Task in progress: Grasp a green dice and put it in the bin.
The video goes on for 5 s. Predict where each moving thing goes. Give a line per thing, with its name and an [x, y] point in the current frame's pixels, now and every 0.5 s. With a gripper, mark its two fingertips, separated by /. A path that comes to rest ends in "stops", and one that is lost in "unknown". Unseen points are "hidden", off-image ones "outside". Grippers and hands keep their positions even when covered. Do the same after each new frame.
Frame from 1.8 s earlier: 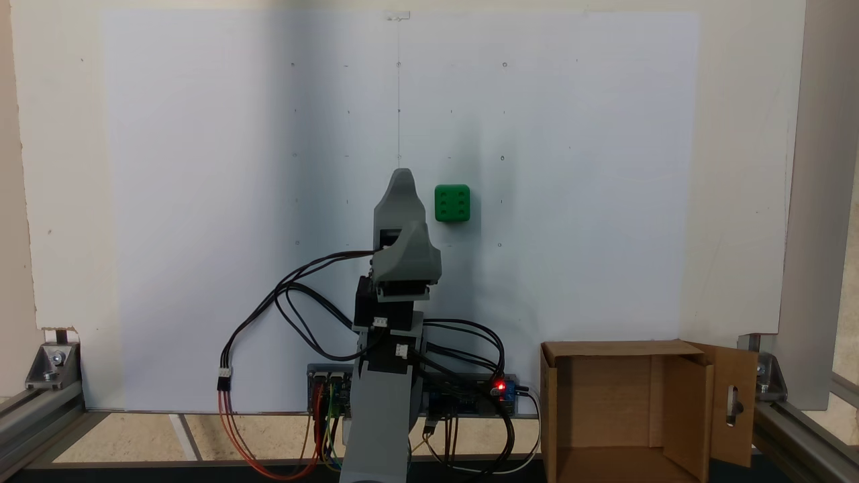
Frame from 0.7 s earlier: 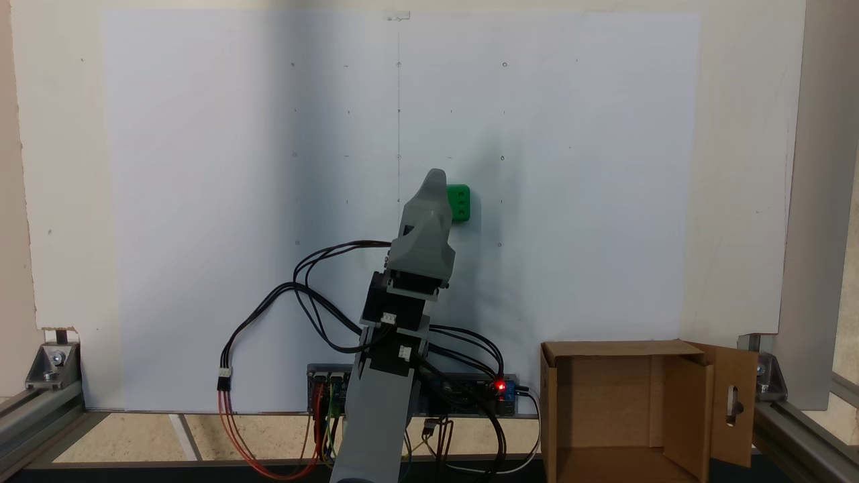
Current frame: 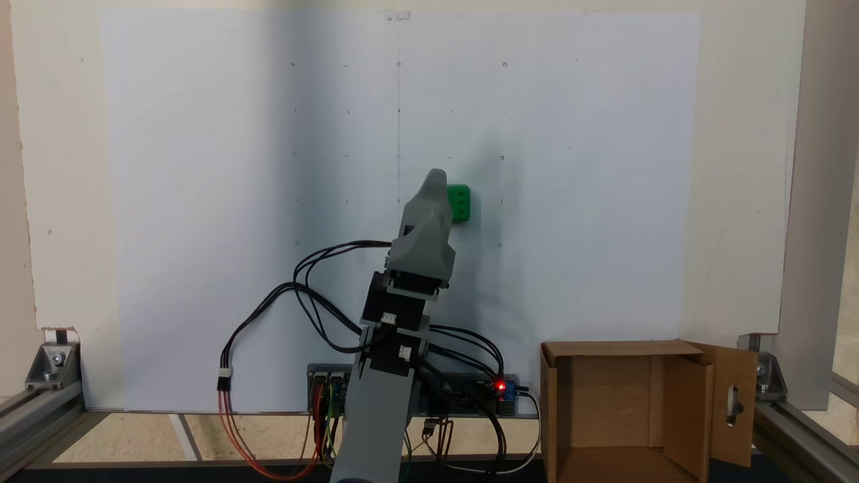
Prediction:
grey robot gripper: [439, 185]/[438, 170] [439, 184]/[438, 170] [442, 129]/[440, 140] [471, 132]/[465, 148] [457, 178]/[451, 206] [439, 196]/[436, 237] [444, 185]/[440, 233] [456, 177]/[448, 230] [455, 169]/[449, 228] [450, 166]/[446, 226] [454, 162]/[449, 223]

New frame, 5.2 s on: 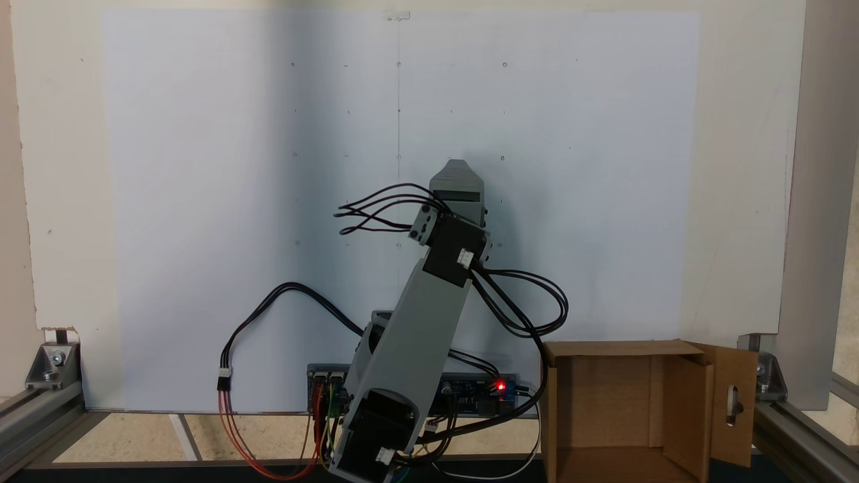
green dice: hidden hidden hidden hidden hidden hidden [596, 338] [637, 390] [613, 390] [604, 390] [604, 389]
grey robot gripper: [456, 161]/[451, 223] [458, 161]/[452, 223] [458, 164]/[452, 221] [458, 183]/[453, 223] [470, 194]/[461, 232] [533, 237]/[508, 270] [618, 334]/[578, 349] [686, 400]/[632, 401] [728, 422]/[646, 413] [674, 240]/[626, 250] [587, 132]/[568, 153]

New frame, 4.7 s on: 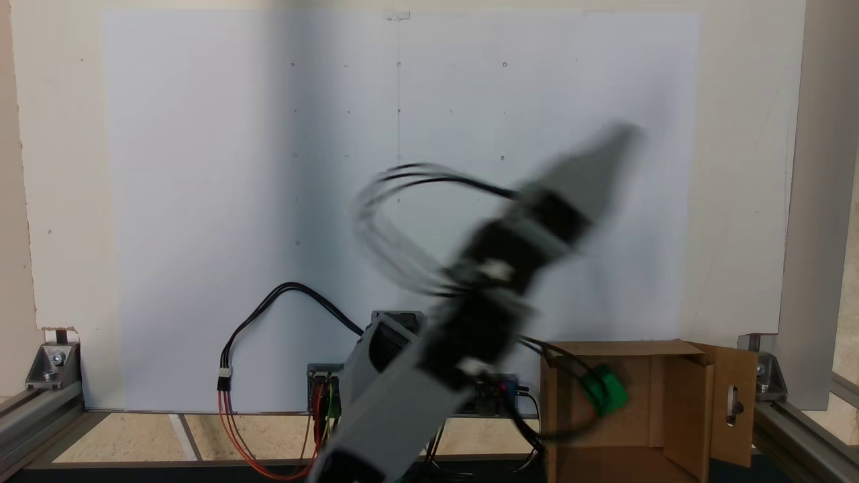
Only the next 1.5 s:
grey robot gripper: [634, 126]/[611, 150] [555, 136]/[540, 156] [477, 147]/[469, 161] [399, 157]/[399, 166]

